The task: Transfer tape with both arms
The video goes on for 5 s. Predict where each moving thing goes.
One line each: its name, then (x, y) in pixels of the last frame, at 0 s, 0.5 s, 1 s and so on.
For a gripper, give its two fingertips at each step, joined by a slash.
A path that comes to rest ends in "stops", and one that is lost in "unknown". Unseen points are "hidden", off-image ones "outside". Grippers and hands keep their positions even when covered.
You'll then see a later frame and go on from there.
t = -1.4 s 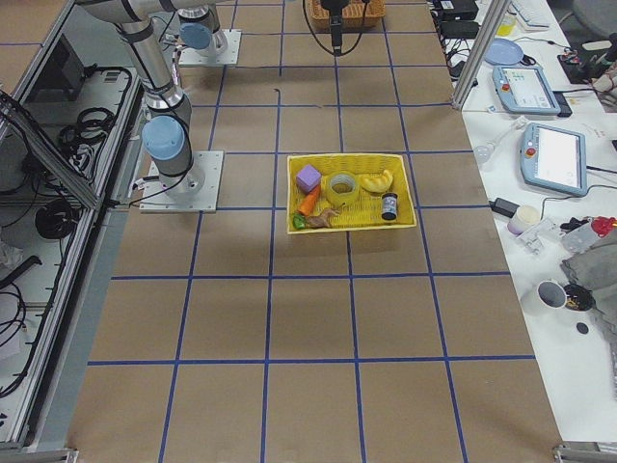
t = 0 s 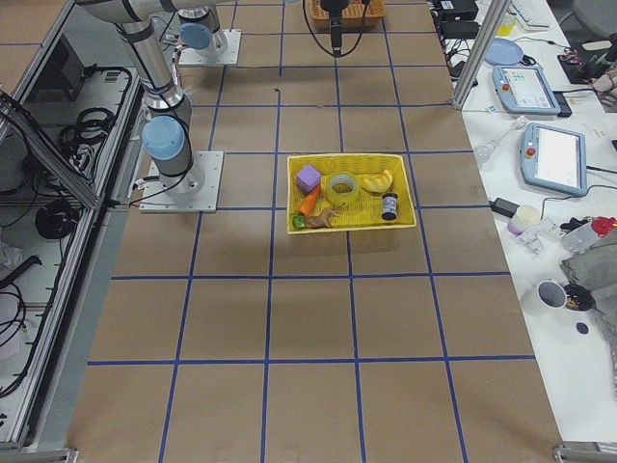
yellow tape roll: (341, 188) (341, 188) (341, 188) (341, 188) (341, 188) (341, 188) (341, 188) (341, 188) (349, 163) (358, 132) (349, 108)
robot's right gripper: (337, 39)/(337, 57) (337, 40)/(337, 58) (335, 41)/(335, 59) (342, 54)/(342, 73) (357, 123)/(358, 145) (351, 175)/(355, 196) (337, 190)/(340, 202) (338, 196)/(339, 202) (352, 187)/(353, 192) (360, 139)/(361, 143) (348, 104)/(348, 108)

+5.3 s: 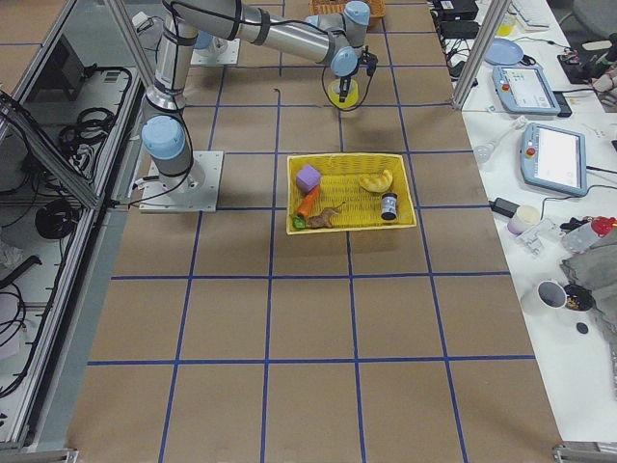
yellow tape roll: (343, 93) (343, 95) (342, 98) (341, 100) (341, 100) (341, 100) (341, 100) (341, 100) (342, 94) (343, 83) (345, 71)
robot's left gripper: outside/(332, 4) outside/(332, 4) outside/(329, 6) (328, 4)/(331, 14) (332, 32)/(335, 43) (336, 60)/(339, 71) (335, 78)/(338, 89) (336, 85)/(339, 97) (338, 92)/(340, 98) (339, 92)/(340, 95) (342, 72)/(343, 75)
robot's right gripper: (342, 99)/(341, 102) (340, 104)/(339, 107) (349, 84)/(348, 99) (343, 63)/(344, 78) (335, 58)/(337, 74) (339, 53)/(341, 72) stops

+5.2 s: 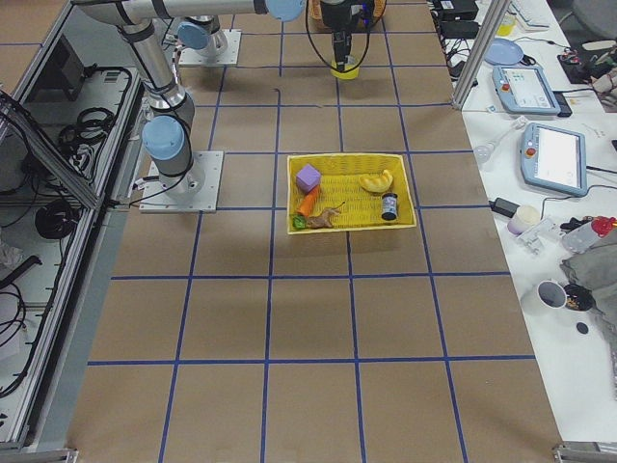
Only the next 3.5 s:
yellow tape roll: (345, 67) (350, 26) hidden hidden hidden hidden hidden hidden
robot's left gripper: (343, 61)/(344, 64) (347, 25)/(347, 27) outside/(340, 2) outside (340, 3)/(339, 5) outside/(344, 3) outside/(352, 1) outside/(342, 6)

